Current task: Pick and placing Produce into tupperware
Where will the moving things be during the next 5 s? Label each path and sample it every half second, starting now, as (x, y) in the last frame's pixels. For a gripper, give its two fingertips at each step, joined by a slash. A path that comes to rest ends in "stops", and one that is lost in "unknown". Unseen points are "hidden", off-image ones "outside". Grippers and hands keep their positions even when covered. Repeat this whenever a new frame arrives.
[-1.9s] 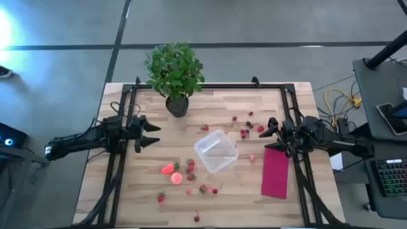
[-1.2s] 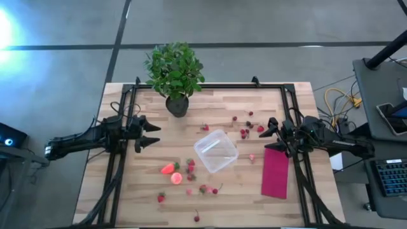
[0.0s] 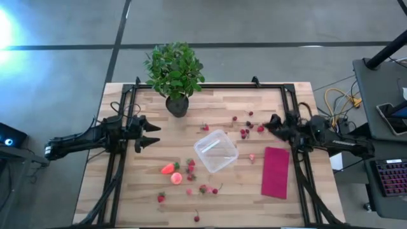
robot's right gripper: (266, 129)/(261, 124) (278, 104)/(272, 102) (280, 100)/(273, 100) (265, 114)/(270, 114) (269, 127)/(279, 126) (263, 130)/(273, 129) (258, 130)/(267, 128) (256, 130)/(264, 128) (256, 127)/(265, 125) (255, 126)/(261, 126) (256, 128)/(260, 127)

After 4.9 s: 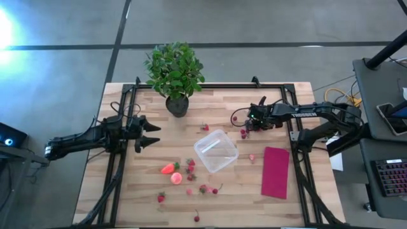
small red strawberry: (260, 128) (260, 129) (260, 129) (260, 129) hidden hidden hidden (216, 146) stops
robot's right gripper: (256, 127)/(261, 127) (256, 128)/(260, 127) (255, 129)/(263, 128) (256, 129)/(262, 128) (248, 128)/(254, 128) (224, 141)/(227, 137) (219, 146)/(224, 139) (243, 124)/(250, 118) (249, 115)/(255, 110) stops

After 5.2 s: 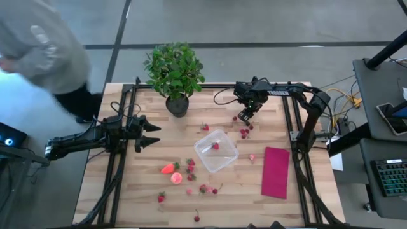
robot's right gripper: (249, 116)/(252, 112) (250, 115)/(251, 113) (249, 115)/(251, 113) (239, 130)/(241, 128) (227, 153)/(228, 150) (236, 135)/(241, 128) (251, 130)/(257, 126) stops

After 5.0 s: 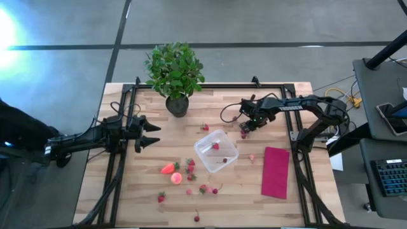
robot's right gripper: (252, 128)/(256, 126) (251, 126)/(255, 124) (249, 130)/(251, 129) (230, 141)/(231, 140) (218, 147)/(222, 142) (233, 131)/(239, 126) (245, 127)/(252, 123) (243, 124)/(250, 121) (240, 122)/(247, 119) (242, 123)/(248, 120) (247, 122)/(249, 121)

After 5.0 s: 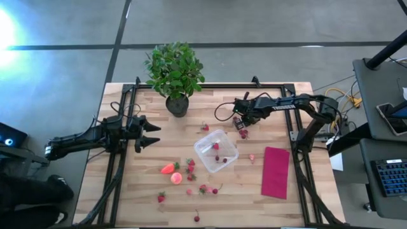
robot's right gripper: (247, 122)/(249, 121) (242, 120)/(248, 117) (243, 119)/(249, 117) (242, 120)/(248, 118) (243, 122)/(246, 120) (233, 130)/(236, 128) (226, 150)/(228, 145) (248, 146)/(253, 139) (247, 161)/(253, 155) (252, 161)/(257, 154) (250, 160)/(255, 153)

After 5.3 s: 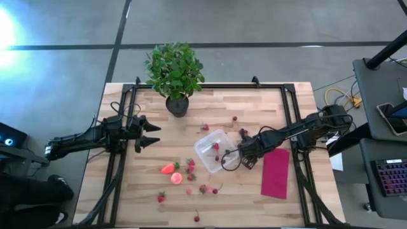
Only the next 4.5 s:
dark red cherry: (235, 118) (235, 118) (235, 118) hidden (235, 118) (235, 118) (235, 118) hidden hidden (209, 163)
robot's right gripper: (250, 157)/(254, 152) (246, 161)/(248, 159) (223, 148)/(225, 145) (226, 133)/(233, 125) (233, 119)/(240, 115) (231, 120)/(238, 115) (233, 120)/(239, 117) (234, 120)/(237, 118) (227, 130)/(230, 128) (215, 147)/(219, 144)

